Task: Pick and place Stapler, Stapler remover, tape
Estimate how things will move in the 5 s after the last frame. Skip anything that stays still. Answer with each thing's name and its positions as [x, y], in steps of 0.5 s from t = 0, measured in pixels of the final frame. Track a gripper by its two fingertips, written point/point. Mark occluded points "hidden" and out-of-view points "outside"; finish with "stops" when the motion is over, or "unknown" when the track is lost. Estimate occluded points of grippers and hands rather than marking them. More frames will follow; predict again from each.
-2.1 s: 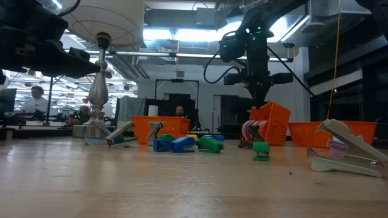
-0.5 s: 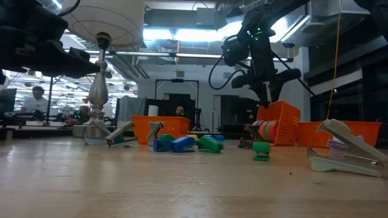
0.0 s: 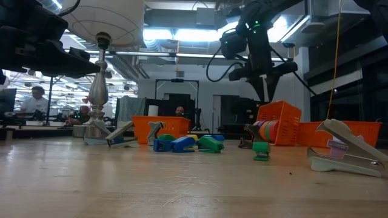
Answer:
orange plastic basket: [279, 124] [279, 124] [279, 124] [279, 124] [267, 119] [237, 130] [224, 131] stops
colored tape rolls: [267, 131] [267, 131] [267, 131] [268, 131] [253, 122] [228, 125] [218, 127] stops
robot's right gripper: [264, 103]/[271, 102] [263, 107]/[270, 105] [267, 113]/[274, 110] [272, 112]/[272, 112] [267, 103]/[268, 103] [247, 123]/[247, 123] [230, 123]/[234, 124] [229, 113]/[240, 114] [229, 84]/[240, 85] [239, 68]/[249, 69] [253, 58]/[265, 61]

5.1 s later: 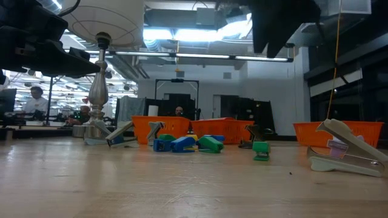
lilac staple remover: [344, 147] [344, 147] [344, 147] [344, 147] [344, 147] [344, 147] [346, 147] [348, 147] [350, 147] [340, 125] [329, 102]
robot's right gripper: [258, 54]/[270, 58] [268, 34]/[271, 46] [291, 50]/[292, 60] [344, 72]/[346, 72] outside/[382, 111] [380, 134]/[366, 128] [357, 140]/[344, 134] [367, 142]/[359, 138] [367, 148]/[365, 147] [356, 132]/[355, 132] [323, 91]/[323, 91]

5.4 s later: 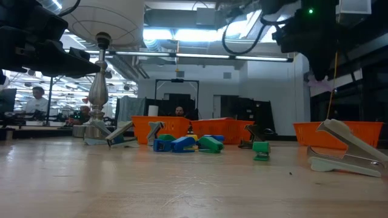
lilac staple remover: [320, 84] [324, 99] [322, 114] [326, 122] hidden hidden hidden hidden hidden hidden hidden
robot's right gripper: [321, 79]/[321, 79] [323, 96]/[323, 96] [317, 112]/[318, 111] [326, 120]/[327, 119] [318, 120]/[322, 119] [302, 111]/[305, 111] [279, 105]/[281, 107] [264, 116]/[263, 116] [272, 120]/[267, 121] [265, 127]/[261, 126] [263, 129]/[261, 127]

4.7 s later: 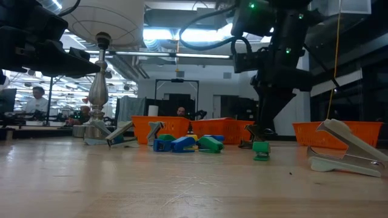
black staple remover: [252, 138] [251, 138] [250, 138] [248, 138] [248, 137] [259, 128] [286, 111] [309, 106] [321, 114] [321, 122] hidden
robot's right gripper: [263, 127]/[261, 124] [261, 130]/[258, 127] [258, 135]/[256, 132] [254, 133]/[253, 130] [252, 130]/[252, 129] [265, 120]/[265, 120] [292, 103]/[292, 103] [315, 89]/[315, 89] [326, 105]/[326, 105] [318, 117]/[319, 116] [309, 112]/[310, 112]

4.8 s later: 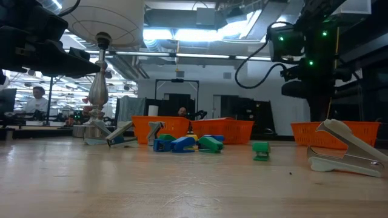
off-white staple remover: [347, 151] [347, 151] [347, 151] [347, 151] [347, 151] [347, 151] [344, 151] [327, 149] [319, 147] stops
robot's right gripper: [316, 117]/[318, 116] [300, 109]/[301, 108] [260, 109]/[261, 110] [227, 109]/[226, 110] [246, 106]/[239, 111] [322, 102]/[304, 113] [375, 88]/[346, 105] [352, 117]/[329, 129] [324, 102]/[306, 114] [315, 109]/[300, 118] [319, 122]/[303, 130]

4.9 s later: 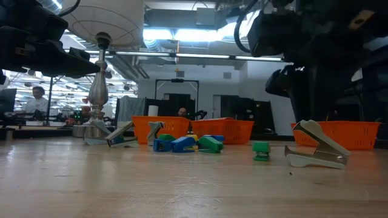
off-white staple remover: [318, 147] [318, 147] [315, 141] [305, 122] [298, 100] [295, 84] [301, 93] [316, 107] [321, 112] hidden hidden
robot's right gripper: [318, 119]/[303, 127] [326, 125]/[309, 134] [318, 126]/[316, 126] [313, 119]/[312, 119] [305, 81]/[305, 82] [297, 75]/[297, 75] [303, 83]/[303, 83] [318, 99]/[318, 99] [326, 105]/[326, 105] [315, 109]/[316, 109] [311, 107]/[312, 107]

